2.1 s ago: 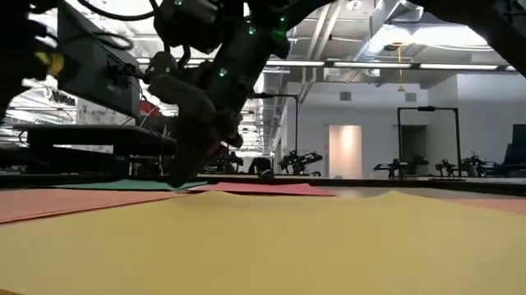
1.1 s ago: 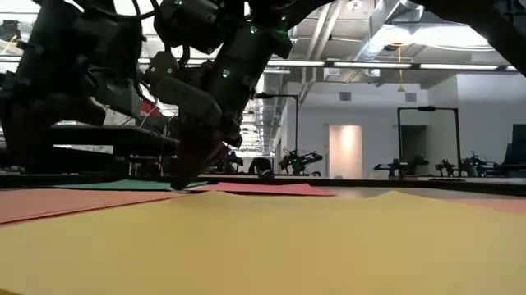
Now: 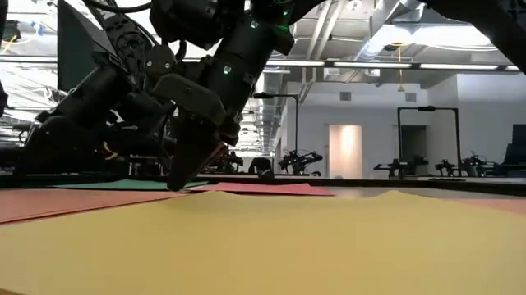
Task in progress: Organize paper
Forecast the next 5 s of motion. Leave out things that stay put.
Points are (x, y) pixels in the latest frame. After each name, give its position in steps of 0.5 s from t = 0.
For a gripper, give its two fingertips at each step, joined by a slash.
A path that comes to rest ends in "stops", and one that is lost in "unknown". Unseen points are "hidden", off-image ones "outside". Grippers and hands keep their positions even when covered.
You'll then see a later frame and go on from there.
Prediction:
left gripper: (14, 178)/(20, 178) (8, 183)/(13, 183) (2, 187)/(7, 187) (4, 189)/(10, 189) (5, 189)/(10, 189) (1, 189)/(7, 189) (1, 189)/(5, 189) (0, 189)/(3, 189) (26, 174)/(29, 172) (92, 134)/(97, 132) (126, 100)/(132, 98)
right gripper: (169, 189)/(176, 190) (166, 193)/(173, 194) (163, 196)/(170, 197) (162, 197)/(169, 198) (161, 198)/(168, 199) (157, 198)/(165, 199) (154, 198)/(162, 199) (151, 198)/(159, 199) (147, 197)/(155, 199) (143, 195)/(150, 197) (140, 192)/(146, 194)

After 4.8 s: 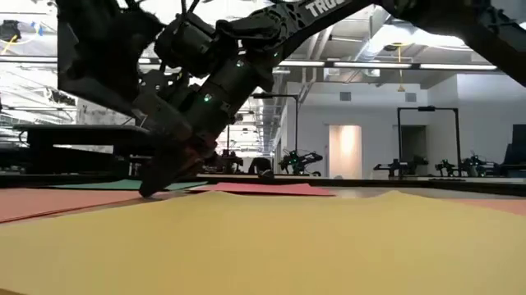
yellow paper sheet: (271, 246) (271, 246) (271, 246) (271, 246) (263, 246) (260, 246) (259, 246) stops
left gripper: (131, 111)/(137, 108) (117, 85)/(125, 84) (164, 54)/(169, 50) (150, 178)/(157, 177) (105, 179)/(113, 179) (103, 179)/(111, 179) (107, 183)/(116, 183) (115, 190)/(125, 189) (117, 193)/(128, 192) (104, 197)/(118, 196) (96, 200)/(115, 198)
right gripper: (141, 194)/(147, 197) (138, 188)/(145, 190) (256, 125)/(261, 127) (337, 210)/(346, 213) (303, 208)/(313, 210) (289, 169)/(297, 172) (343, 158)/(352, 161) (390, 194)/(400, 196) (401, 200)/(415, 203) (400, 204)/(419, 208) (397, 204)/(415, 208)

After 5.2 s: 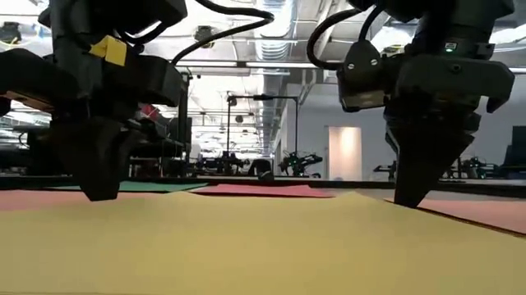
left gripper: (93, 201)/(114, 198) (95, 200)/(118, 198) (103, 191)/(120, 189) (112, 180)/(122, 179) (174, 88)/(182, 85) (214, 29)/(221, 25) outside outside (264, 7)/(269, 3) stops
right gripper: (395, 204)/(414, 208) (390, 203)/(410, 207) (397, 190)/(412, 194) (407, 174)/(417, 176) (378, 73)/(385, 76) (358, 9)/(364, 13) outside outside outside outside outside

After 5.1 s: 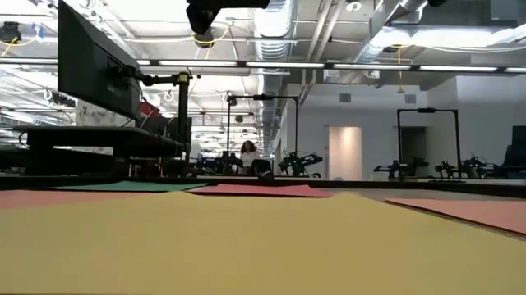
left gripper: (263, 7)/(268, 3) (262, 9)/(267, 5) (258, 16)/(263, 11) (254, 22)/(259, 15) (254, 22)/(259, 15) (254, 23)/(260, 16) (254, 24)/(260, 17) (251, 30)/(256, 23) (248, 34)/(254, 28) stops

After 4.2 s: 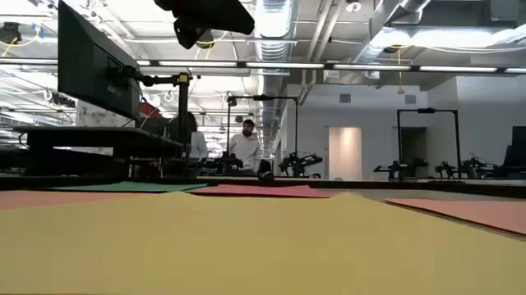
left gripper: (248, 34)/(254, 28) (248, 35)/(253, 28) (248, 36)/(253, 29) (247, 36)/(252, 29) (247, 36)/(252, 29) (247, 36)/(252, 29) (247, 36)/(252, 29) (247, 36)/(252, 29) (291, 50)/(298, 42) (409, 90)/(420, 81) (463, 168)/(476, 161)

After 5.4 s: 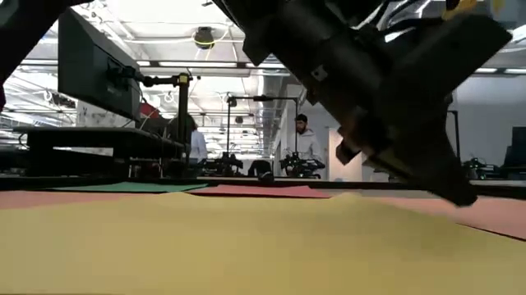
orange paper sheet: (478, 212) (477, 212) (477, 212) (477, 212) (477, 212) (477, 211) (477, 209) (481, 203) (485, 193) (489, 186) (487, 185)
left gripper: (462, 206)/(475, 200) (458, 211)/(472, 206) (455, 216)/(469, 211) (452, 220)/(466, 216) (452, 220)/(465, 216) (452, 220)/(465, 216) (452, 220)/(465, 216) (452, 220)/(465, 216) (451, 220)/(463, 216) (450, 220)/(461, 216) (449, 220)/(459, 216)

